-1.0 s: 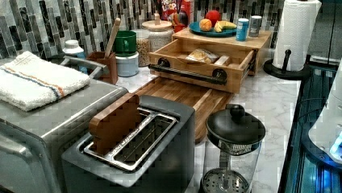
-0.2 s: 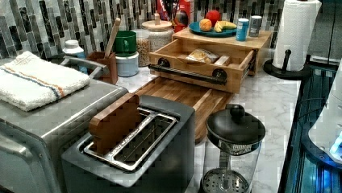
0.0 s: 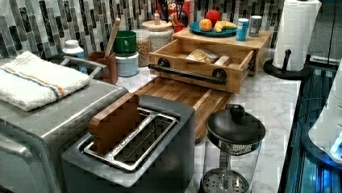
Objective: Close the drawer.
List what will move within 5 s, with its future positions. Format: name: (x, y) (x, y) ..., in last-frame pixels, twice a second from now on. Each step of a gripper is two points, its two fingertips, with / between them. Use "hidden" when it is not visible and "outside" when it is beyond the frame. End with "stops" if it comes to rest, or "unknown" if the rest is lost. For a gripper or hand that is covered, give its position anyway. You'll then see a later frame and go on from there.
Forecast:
wooden drawer with black handle: (204, 63) (204, 63) (204, 63) (204, 63) (204, 63) (204, 63) (204, 63) (206, 61) (209, 58) (215, 54) (219, 50)
black robot gripper: (165, 20)/(178, 18) (153, 36)/(180, 31) (154, 63)/(168, 58) (159, 74)/(163, 71) (169, 83)/(172, 82) (172, 85)/(175, 83) (180, 84)/(182, 82) (185, 80)/(187, 78) (188, 76)/(190, 75) (193, 70)/(195, 69) (198, 65)/(200, 64)

